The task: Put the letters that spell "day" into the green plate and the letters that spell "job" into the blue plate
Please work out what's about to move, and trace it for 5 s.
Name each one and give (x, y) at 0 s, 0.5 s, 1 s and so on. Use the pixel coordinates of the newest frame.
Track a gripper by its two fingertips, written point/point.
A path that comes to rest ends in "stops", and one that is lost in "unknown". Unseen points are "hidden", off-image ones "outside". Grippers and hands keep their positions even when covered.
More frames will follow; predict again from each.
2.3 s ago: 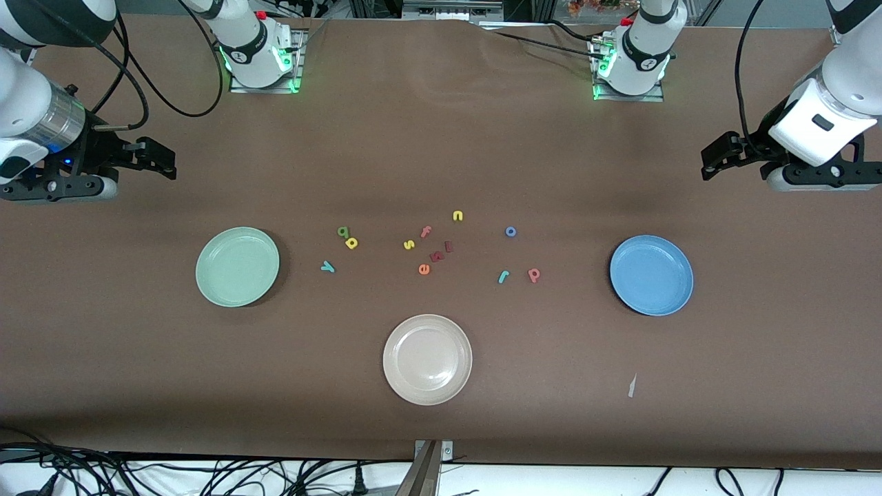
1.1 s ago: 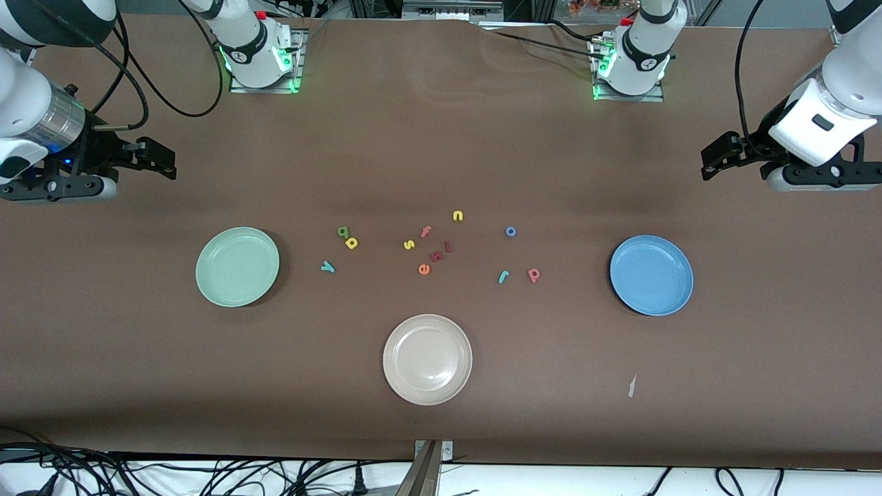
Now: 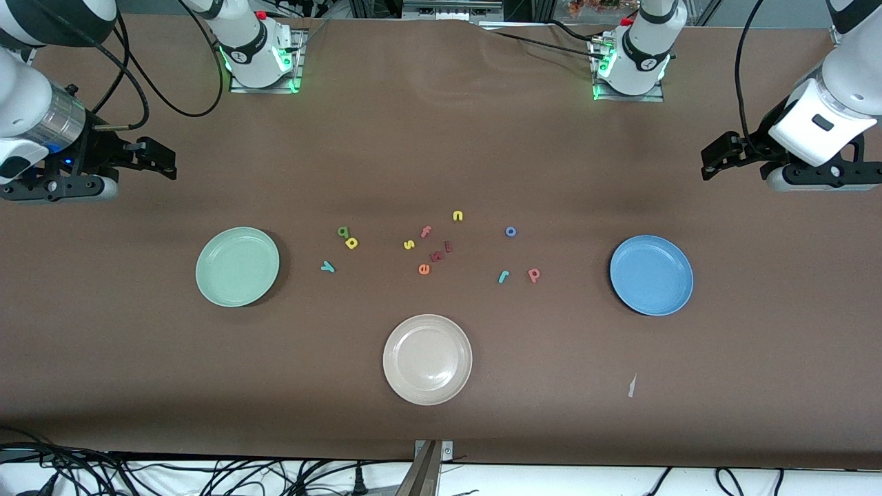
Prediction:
robot's left gripper: (703, 176)/(757, 176) (703, 176)/(757, 176) (696, 180)/(749, 180) (632, 189)/(681, 195) (587, 238)/(631, 246) (565, 276)/(605, 282) (546, 290)/(581, 283) (525, 279)/(550, 270) (526, 274)/(547, 267) (525, 271)/(538, 266) (527, 271)/(537, 268)
robot's right gripper: (120, 178)/(173, 175) (137, 181)/(188, 176) (166, 194)/(216, 187) (217, 224)/(262, 217) (265, 235)/(306, 230) (305, 227)/(341, 225) (317, 223)/(353, 217) (321, 228)/(355, 219) (326, 230)/(355, 222) (332, 230)/(352, 224) (334, 232)/(352, 227)

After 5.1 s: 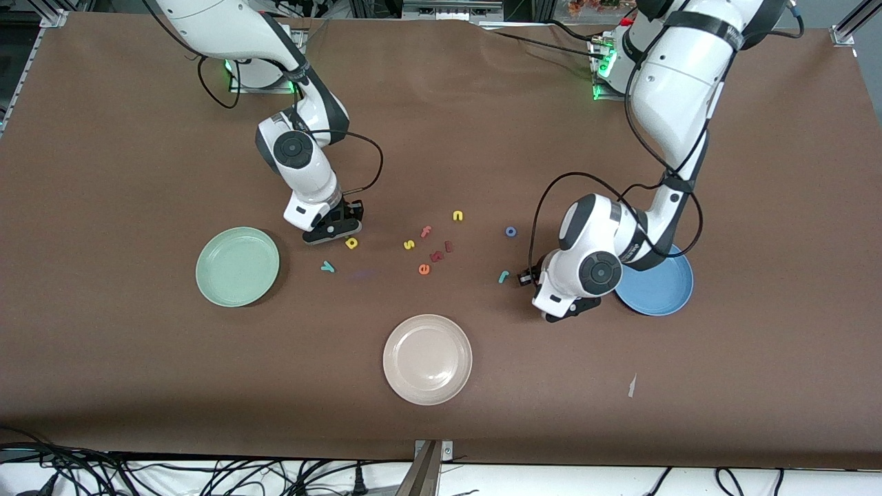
robot's left gripper: (529, 271)/(539, 267) (583, 265)/(595, 263) (654, 263)/(665, 264) (649, 255)/(661, 256) (616, 250)/(652, 254) (555, 234)/(593, 235) (505, 226)/(540, 225) (502, 229)/(530, 230) (499, 227)/(524, 228) (500, 231)/(517, 232) (508, 233)/(519, 233)
robot's right gripper: (335, 232)/(352, 227) (338, 232)/(348, 230) (302, 241)/(312, 238) (223, 250)/(235, 246) (238, 260)/(260, 252) (294, 274)/(316, 270) (310, 268)/(332, 269) (318, 267)/(340, 268) (320, 267)/(340, 268) (321, 268)/(335, 269) (314, 271)/(327, 271)

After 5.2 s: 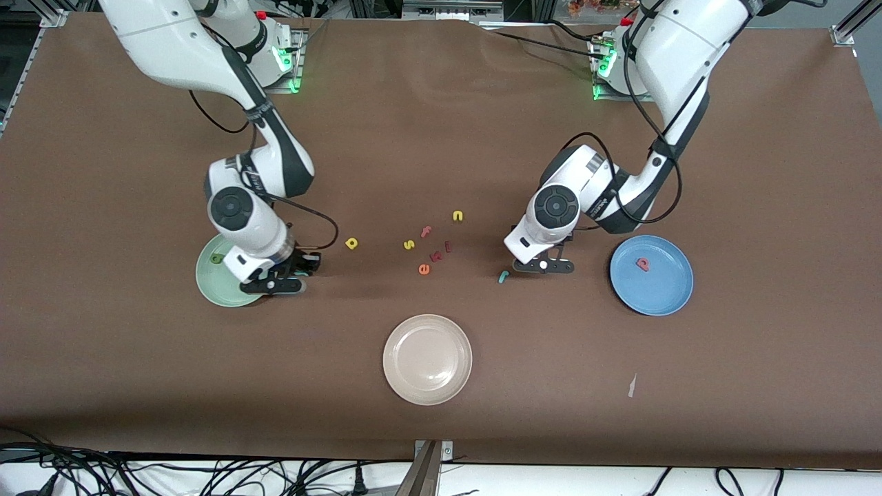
robot's left gripper: (533, 238)/(544, 239) (599, 260)/(611, 263) (674, 270)/(685, 274) (659, 269)/(684, 277) (627, 268)/(663, 283) (579, 262)/(616, 273) (530, 271)/(568, 277) (499, 271)/(535, 277) (492, 274)/(515, 281) (500, 277)/(504, 278) (536, 284)/(541, 285)
robot's right gripper: (293, 272)/(307, 272) (218, 260)/(235, 258) (236, 256)/(260, 254) (313, 243)/(338, 244) (341, 239)/(364, 244) (333, 239)/(355, 245) (341, 236)/(363, 242) (339, 238)/(359, 244) stops

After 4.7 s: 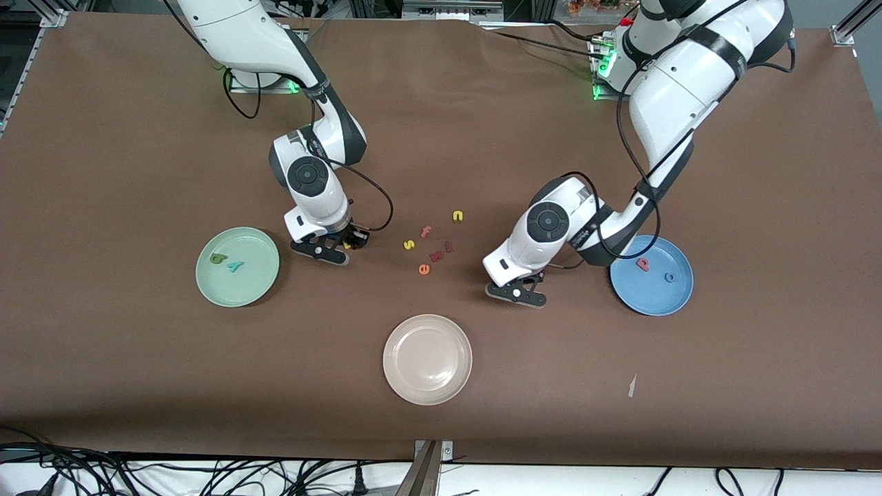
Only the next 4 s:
yellow letter d: (347, 244) (345, 244) (313, 247) (282, 247) (252, 247) stops
robot's left gripper: (507, 278)/(511, 279) (559, 287)/(564, 289) (640, 277)/(644, 279) (635, 278)/(641, 281) (621, 274)/(652, 288) (638, 268)/(679, 287) (688, 247)/(741, 265) (726, 246)/(783, 255) (728, 222)/(781, 226)
robot's right gripper: (340, 242)/(354, 246) (343, 242)/(354, 246) (328, 244)/(340, 247) (237, 236)/(250, 237) (218, 228)/(250, 228) (202, 232)/(243, 231) (176, 217)/(222, 215) (144, 196)/(195, 193) (147, 196)/(199, 193)

